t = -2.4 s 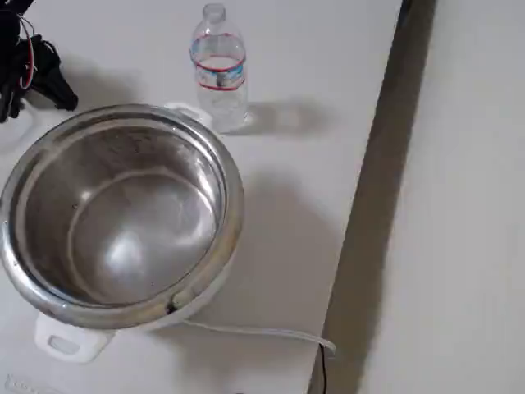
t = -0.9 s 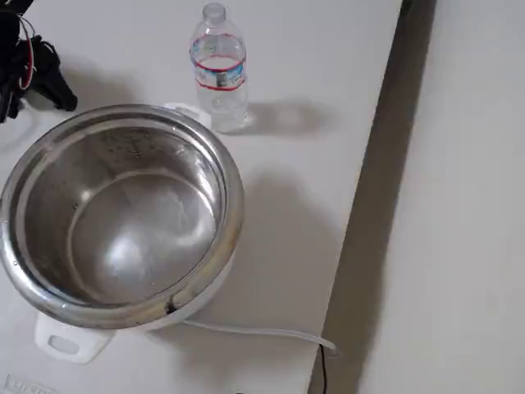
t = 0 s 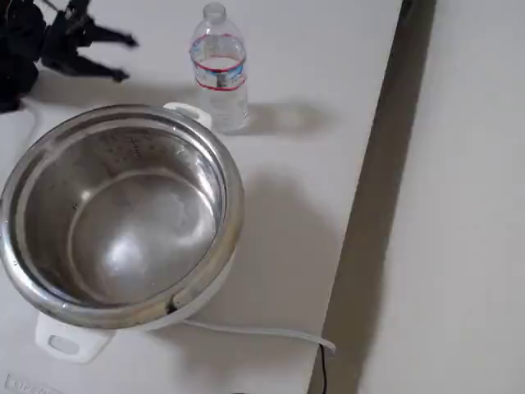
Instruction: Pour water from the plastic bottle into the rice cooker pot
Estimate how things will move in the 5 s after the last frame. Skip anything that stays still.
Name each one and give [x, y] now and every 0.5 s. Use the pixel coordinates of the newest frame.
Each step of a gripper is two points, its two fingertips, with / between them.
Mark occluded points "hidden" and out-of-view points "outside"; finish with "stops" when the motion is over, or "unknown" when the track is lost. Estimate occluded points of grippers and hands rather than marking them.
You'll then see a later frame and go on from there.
clear plastic water bottle: [220, 73] [220, 73] [220, 70] [223, 53] [225, 36] [217, 38] [202, 55] [188, 71] [177, 77] [170, 78] [163, 78]
black robot gripper: [128, 77]/[137, 43] [177, 89]/[178, 42] [217, 97]/[212, 39] [224, 84]/[219, 35] [232, 72]/[226, 31] [228, 66]/[222, 40] [216, 66]/[211, 57] [205, 65]/[200, 74] [196, 65]/[192, 82] [190, 66]/[186, 84] [185, 67]/[182, 85]

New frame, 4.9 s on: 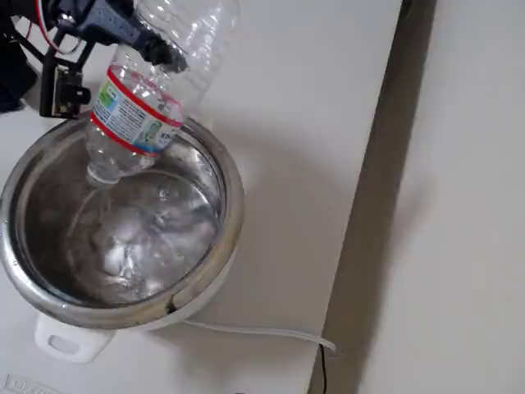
clear plastic water bottle: [163, 78] [163, 78] [163, 78] [163, 77] [165, 75] hidden hidden [173, 15] [195, 47] [222, 87] [221, 87]
black robot gripper: [185, 67]/[182, 85] [185, 67]/[182, 85] [185, 67]/[182, 85] [187, 65]/[183, 83] [191, 61]/[186, 80] outside outside [180, 48]/[180, 16] [204, 80]/[203, 48] [234, 120]/[231, 87] [232, 125]/[232, 87]

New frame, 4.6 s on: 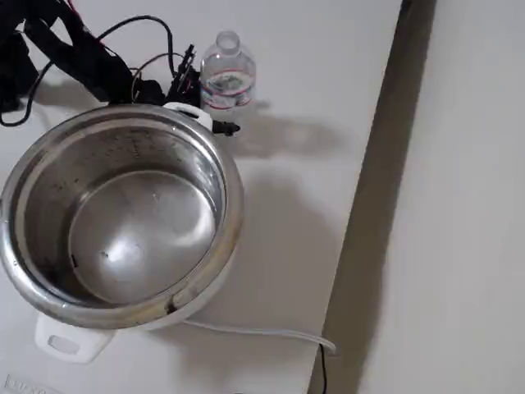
clear plastic water bottle: [227, 95] [220, 85] [217, 81] stops
black robot gripper: [240, 128]/[237, 94] [231, 124]/[231, 85] [207, 111]/[213, 59] [178, 101]/[188, 43] [130, 99]/[137, 64] [81, 97]/[87, 84] [71, 102]/[77, 94] [71, 108]/[78, 100] [71, 113]/[78, 105] stops

